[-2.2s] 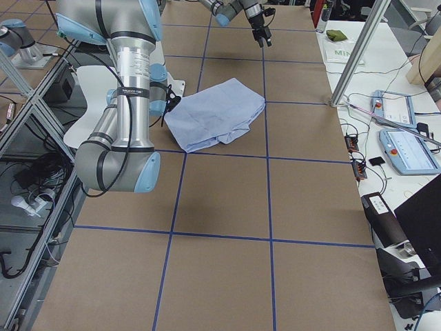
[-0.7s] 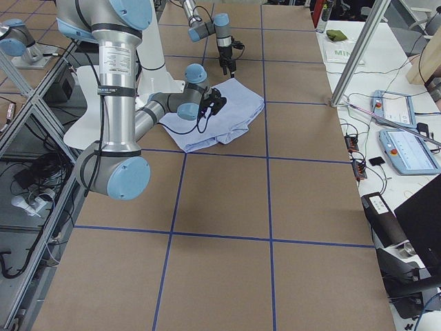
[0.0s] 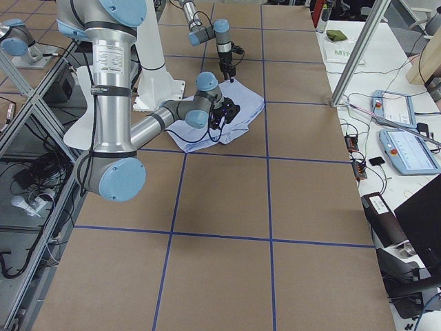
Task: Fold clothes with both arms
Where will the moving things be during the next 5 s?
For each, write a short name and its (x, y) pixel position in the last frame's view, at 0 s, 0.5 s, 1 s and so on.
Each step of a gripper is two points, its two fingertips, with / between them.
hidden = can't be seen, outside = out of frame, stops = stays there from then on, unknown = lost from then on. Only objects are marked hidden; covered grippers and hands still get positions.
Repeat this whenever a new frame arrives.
light blue shirt: (215, 114) (220, 112) (224, 110) (233, 107) (241, 105) stops
robot's left gripper: (227, 80)/(232, 83) (231, 82)/(233, 83) (247, 77)/(247, 77) (279, 77)/(279, 77) (282, 73)/(286, 74) (269, 60)/(274, 61) stops
robot's right gripper: (231, 115)/(220, 128) (231, 115)/(220, 129) (231, 115)/(220, 129) (232, 113)/(222, 126) (229, 109)/(218, 123) (213, 108)/(203, 121) (204, 109)/(193, 121) (200, 110)/(189, 119) (203, 112)/(193, 121) (204, 113)/(195, 120) (200, 116)/(199, 116)

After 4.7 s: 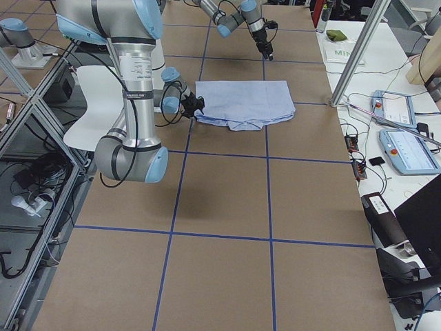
robot's left gripper: (267, 60)/(272, 61) (267, 60)/(271, 61) (245, 65)/(251, 65) (214, 74)/(219, 74) (199, 79)/(205, 80) (196, 81)/(200, 82) (193, 82)/(197, 83) (195, 83)/(197, 83) (198, 82)/(198, 82) (198, 74)/(198, 74) (210, 64)/(210, 63)
robot's right gripper: (203, 113)/(196, 119) (200, 115)/(200, 115) (199, 114)/(199, 114) (198, 113)/(197, 113) (197, 113)/(196, 113) (197, 113)/(196, 113) (197, 113)/(196, 113) (197, 112)/(196, 113) (197, 112)/(197, 113) (196, 103)/(196, 103) (206, 92)/(206, 93)

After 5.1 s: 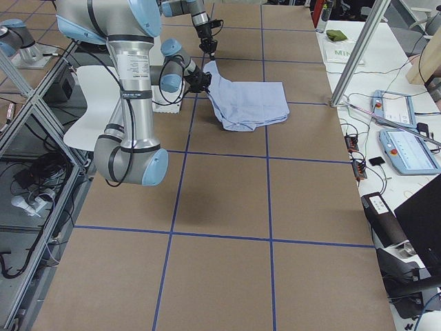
light blue shirt: (247, 102) (252, 102) (256, 103) (261, 104) (267, 105) (272, 105) stops
robot's left gripper: (214, 61)/(214, 61) (237, 55)/(237, 55) (254, 61)/(254, 61) (268, 68)/(268, 68) (274, 71)/(274, 71) (282, 72)/(282, 72) (290, 71)/(295, 71) (292, 65)/(298, 65) (277, 53)/(279, 55) (268, 35)/(267, 38) (262, 18)/(259, 22)
robot's right gripper: (209, 92)/(209, 93) (231, 93)/(231, 93) (251, 96)/(251, 96) (267, 102)/(266, 102) (278, 103)/(278, 103) (287, 106)/(287, 107) (299, 107)/(294, 111) (309, 105)/(298, 116) (302, 127)/(293, 140) (288, 161)/(282, 179) (259, 192)/(259, 214)

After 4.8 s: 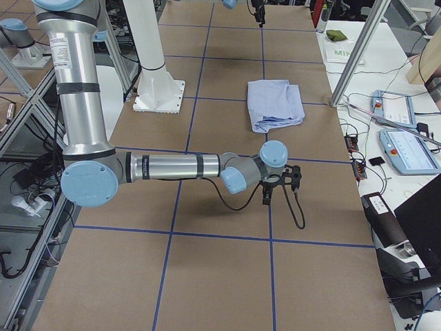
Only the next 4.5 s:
robot's left gripper: (264, 24)/(261, 27) (262, 8)/(258, 13) outside/(257, 4) outside stops
robot's right gripper: (267, 181)/(265, 202) (254, 205)/(256, 228) (249, 206)/(251, 229) (249, 200)/(250, 224) (249, 199)/(250, 222) (247, 202)/(247, 226) (243, 205)/(243, 229) (239, 206)/(238, 230) (233, 209)/(233, 233) (243, 216)/(245, 240)

